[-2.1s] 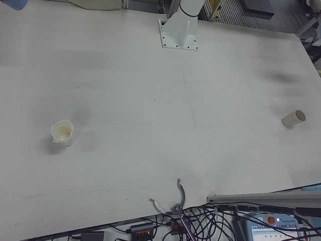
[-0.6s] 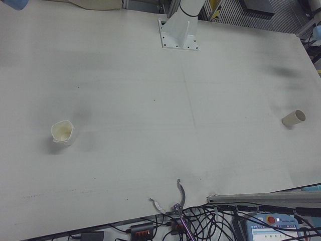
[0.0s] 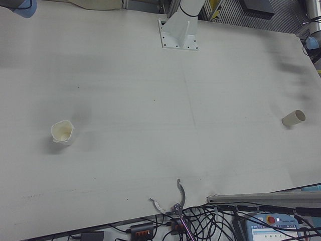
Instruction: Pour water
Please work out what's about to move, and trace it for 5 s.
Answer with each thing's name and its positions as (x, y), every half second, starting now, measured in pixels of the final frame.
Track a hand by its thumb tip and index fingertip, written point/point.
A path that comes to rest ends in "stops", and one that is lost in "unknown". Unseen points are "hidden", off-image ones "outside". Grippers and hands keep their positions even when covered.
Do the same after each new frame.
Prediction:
left robot hand: outside outside (18, 86)/(0, 115) (19, 86)/(0, 115) (19, 86)/(0, 116) (17, 86)/(0, 116) (16, 86)/(0, 116) outside outside outside (44, 121)/(29, 153)
right robot hand: outside outside (308, 91)/(320, 110) (300, 96)/(315, 126) (293, 102)/(309, 132) (289, 108)/(302, 131) (285, 113)/(297, 129) (283, 113)/(295, 126) (282, 113)/(293, 122) stops

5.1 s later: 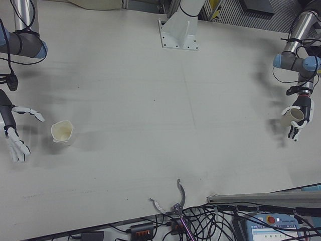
white paper cup: (63, 133) (63, 133) (63, 133) (68, 128) (75, 121) (88, 112) (140, 90) (192, 68) (200, 69) (201, 76) (196, 83)
beige cup: (292, 117) (293, 117) (295, 117) (295, 116) (295, 115) (290, 114) (252, 109) (214, 105) (207, 103) stops
left robot hand: (44, 121)/(29, 153) (53, 121)/(41, 153) (62, 121)/(54, 153) (69, 118)/(63, 145) (74, 114)/(71, 135) (86, 107)/(87, 122) (142, 86)/(146, 102) (198, 65)/(205, 81) (211, 65)/(220, 80) (216, 69)/(227, 83) (214, 75)/(226, 87)
right robot hand: (282, 114)/(292, 122) (283, 114)/(293, 122) (284, 114)/(295, 122) (285, 113)/(296, 121) (285, 113)/(296, 120) (279, 111)/(290, 119) (244, 103)/(249, 114) (209, 96)/(209, 110) (202, 94)/(202, 109) stops

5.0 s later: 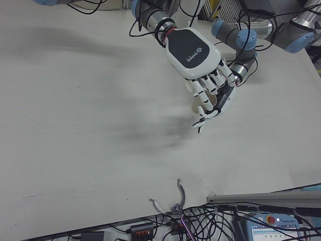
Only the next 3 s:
white paper cup: (202, 81) (130, 104) (58, 126) (2, 143) (4, 144) (16, 152) (78, 160)
beige cup: (204, 102) (231, 107) (257, 111) (279, 115) (283, 116) (287, 118) (289, 118)
left robot hand: (221, 73)/(233, 85) (141, 96)/(149, 109) (61, 120)/(65, 133) (0, 138)/(0, 152) (0, 138)/(0, 153) (2, 134)/(0, 161) (15, 126)/(0, 165)
right robot hand: (201, 93)/(199, 107) (225, 100)/(227, 112) (250, 106)/(256, 117) (270, 111)/(278, 120) (275, 112)/(283, 121) (279, 114)/(287, 124) (281, 114)/(288, 125)

